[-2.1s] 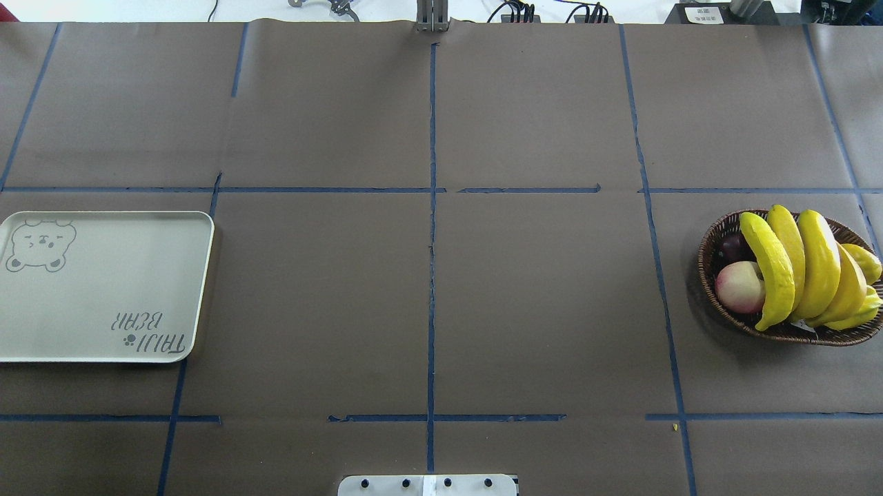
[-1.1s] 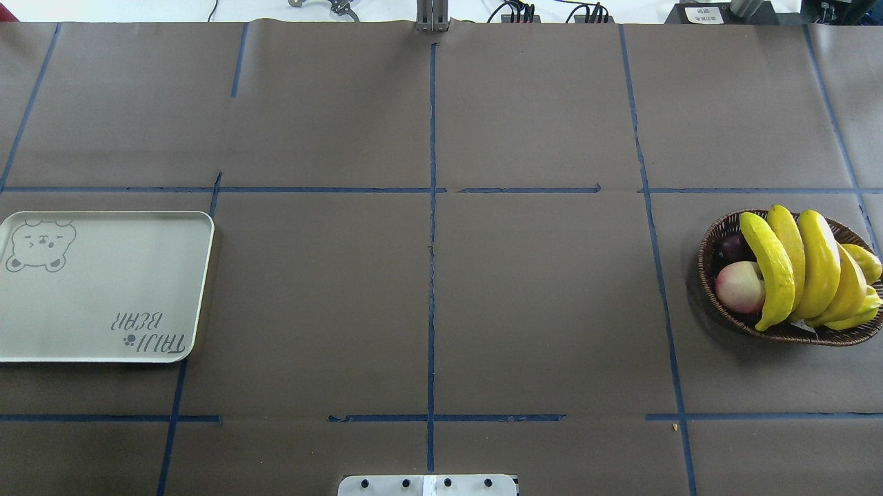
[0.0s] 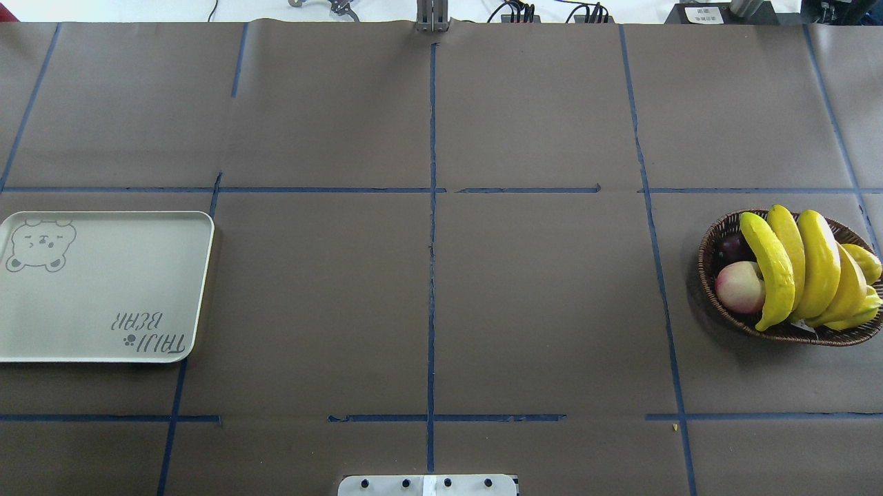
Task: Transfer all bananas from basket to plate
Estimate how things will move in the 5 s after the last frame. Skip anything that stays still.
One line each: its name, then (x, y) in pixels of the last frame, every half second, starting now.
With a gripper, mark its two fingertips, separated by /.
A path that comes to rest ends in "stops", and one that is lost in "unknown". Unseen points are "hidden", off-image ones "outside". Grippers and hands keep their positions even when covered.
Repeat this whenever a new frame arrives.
yellow banana: (773, 269) (773, 269) (773, 269) (773, 269) (773, 269) (773, 269) (773, 269) (773, 269) (773, 269) (774, 266) (780, 242)
robot's right gripper: outside outside outside (857, 164)/outside (818, 185)/(878, 192) (786, 225)/(842, 237) (761, 269)/(818, 277) (753, 284)/(810, 289) (755, 284)/(805, 288) (768, 282)/(789, 284) (788, 259)/(810, 261)

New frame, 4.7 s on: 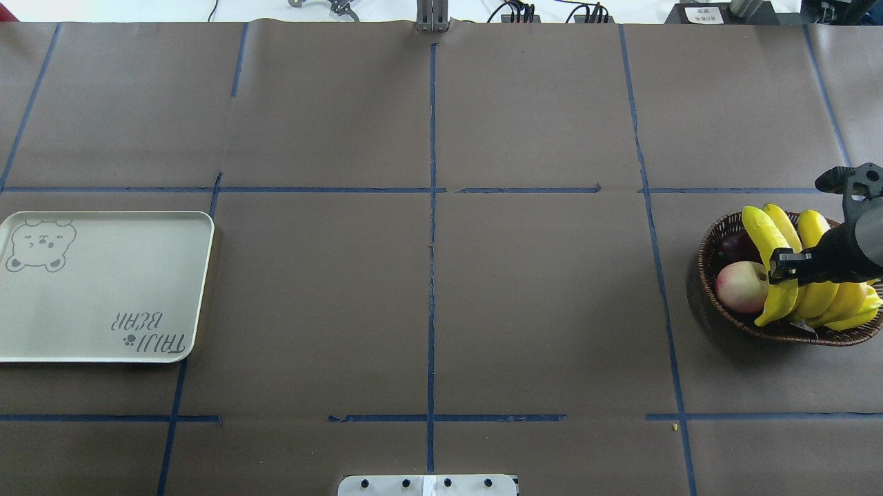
yellow banana: (774, 265) (783, 231) (721, 214) (609, 210) (521, 213) (483, 233) (445, 254) (415, 269) (415, 266) (414, 267) (365, 232)
robot's left gripper: outside outside outside (39, 150)/(79, 137) (178, 146)/(210, 120) (292, 149)/(315, 105) (356, 196)/(382, 149) (406, 243)/(433, 201) (415, 247)/(437, 216) (421, 241)/(432, 227) (395, 217)/(406, 202)
robot's right gripper: (770, 278)/(791, 279) (795, 247)/(817, 250) (689, 220)/(709, 225) (590, 209)/(609, 217) (502, 235)/(522, 242) (425, 289)/(447, 295) (411, 298)/(432, 303) (406, 293)/(427, 298) (406, 291)/(427, 297) (395, 288)/(429, 298) (389, 275)/(445, 293)

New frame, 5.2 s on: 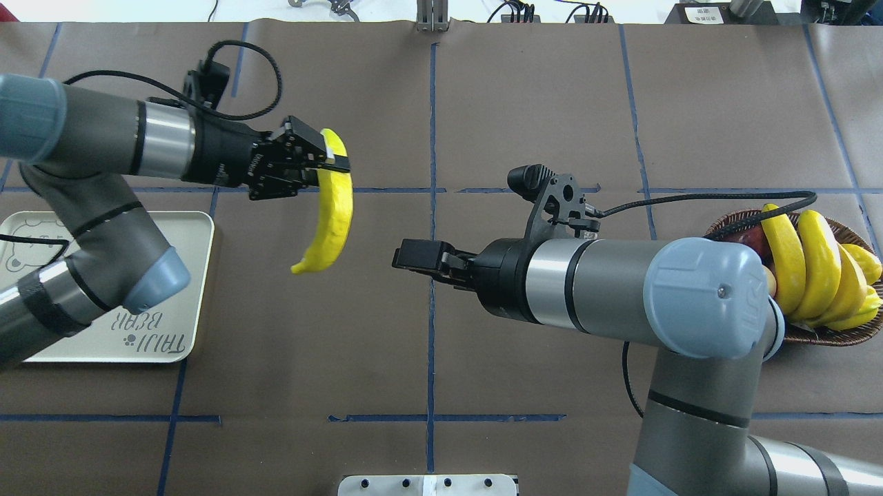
yellow banana: (330, 205) (186, 214) (87, 234) (20, 261) (29, 266) (41, 273) stops
robot's left gripper: (338, 184)/(349, 170) (185, 183)/(197, 173) (66, 225)/(83, 220) (15, 247)/(35, 243) (31, 245)/(50, 241) (12, 250)/(59, 241) (28, 244)/(75, 234) (40, 237)/(87, 227) (51, 231)/(97, 220) (56, 228)/(101, 216) (59, 226)/(105, 214)
robot's right gripper: (397, 258)/(453, 278) (452, 210)/(507, 233) (511, 172)/(569, 190) (530, 157)/(587, 176) (532, 155)/(590, 173) (540, 154)/(597, 174) (668, 164)/(726, 171) (807, 204)/(866, 201) (833, 228)/outside (825, 245)/(880, 254) (802, 269)/(853, 276)

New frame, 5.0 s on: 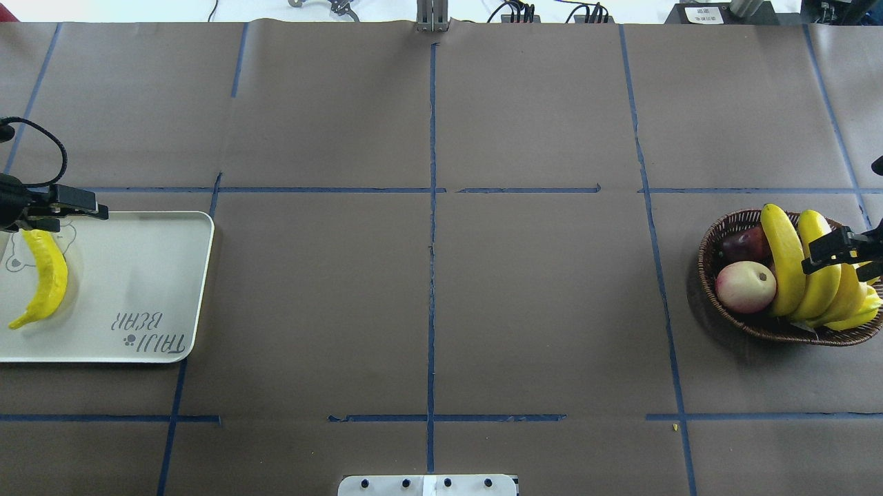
yellow banana: (820, 266) (820, 266) (820, 266) (820, 266) (820, 266) (821, 264) (824, 257) (839, 221) (793, 186) (631, 185) (508, 226)
robot's left gripper: (59, 226)/(104, 214) (60, 225)/(106, 214) (60, 225)/(105, 214) (60, 226)/(105, 215) (60, 226)/(105, 214) (59, 226)/(104, 215) (59, 225)/(104, 214) (59, 225)/(104, 214) (74, 216)/(118, 203) (137, 180)/(173, 155) (239, 184)/(269, 153)
robot's right gripper: (802, 268)/(854, 275) (804, 271)/(849, 277) (808, 269)/(852, 274) (804, 273)/(847, 277) (803, 275)/(844, 279) (807, 275)/(842, 278) (813, 271)/(835, 273) (847, 240)/(870, 242) (781, 201)/(804, 203) (617, 195)/(638, 202) (492, 243)/(513, 250)

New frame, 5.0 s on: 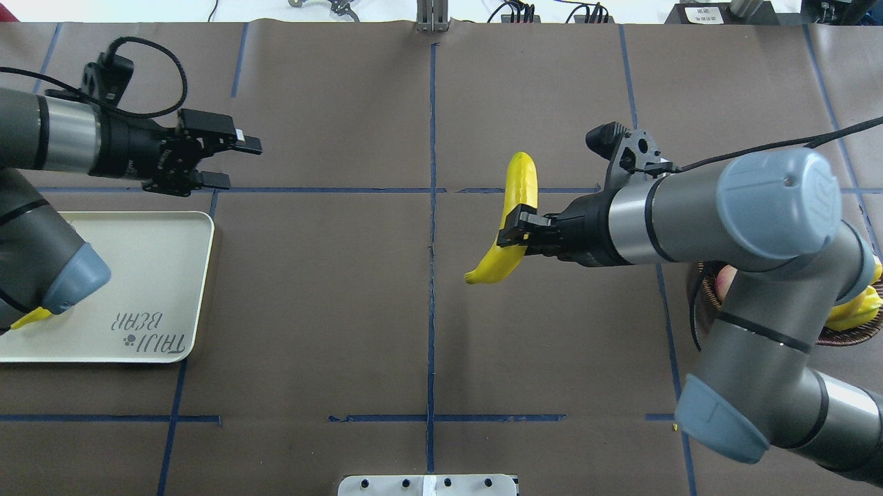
yellow banana: (513, 223) (444, 256) (427, 261) (419, 261) (410, 261) (367, 252) (324, 242) (244, 252) (143, 272) (83, 274) (80, 277)
robot's left gripper: (229, 180)/(259, 148) (324, 205)/(357, 172) (373, 230)/(411, 197) (399, 252)/(439, 220) (411, 251)/(437, 230) (411, 239)/(426, 227) (365, 215)/(381, 204) (238, 227)/(256, 219) (143, 258)/(162, 251) (83, 260)/(104, 255) (57, 255)/(93, 248)
robot's right gripper: (501, 238)/(521, 245) (427, 280)/(449, 283) (403, 284)/(426, 286) (399, 284)/(422, 286) (398, 286)/(422, 288) (383, 284)/(438, 290) (402, 286)/(465, 293) (459, 258)/(522, 269) (547, 219)/(608, 225) (594, 209)/(654, 209) (619, 210)/(678, 210)

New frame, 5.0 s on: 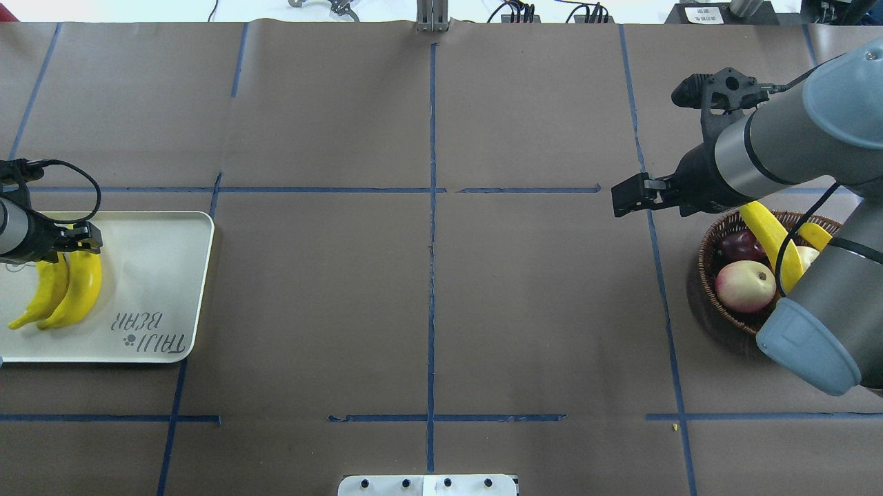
curved yellow banana: (840, 274) (840, 274) (840, 274) (840, 274) (840, 274) (840, 274) (840, 274) (837, 272) (846, 256) (854, 208) (803, 185)
robot's left gripper: (61, 256)/(91, 250) (61, 241)/(116, 230) (108, 231)/(160, 216) (129, 223)/(179, 205) (148, 223)/(196, 203) (155, 225)/(203, 204) (154, 225)/(203, 205) (154, 225)/(202, 205) (154, 226)/(202, 205) (157, 225)/(205, 204) (210, 210)/(255, 185)
robot's right gripper: (616, 210)/(676, 210) (662, 210)/(721, 207) (754, 230)/(814, 222) (823, 252)/(882, 247) (851, 263)/outside (844, 252)/outside (823, 268)/(865, 290) (820, 275)/(858, 295) (832, 269)/(851, 279) (868, 220)/outside (738, 206)/(755, 212)

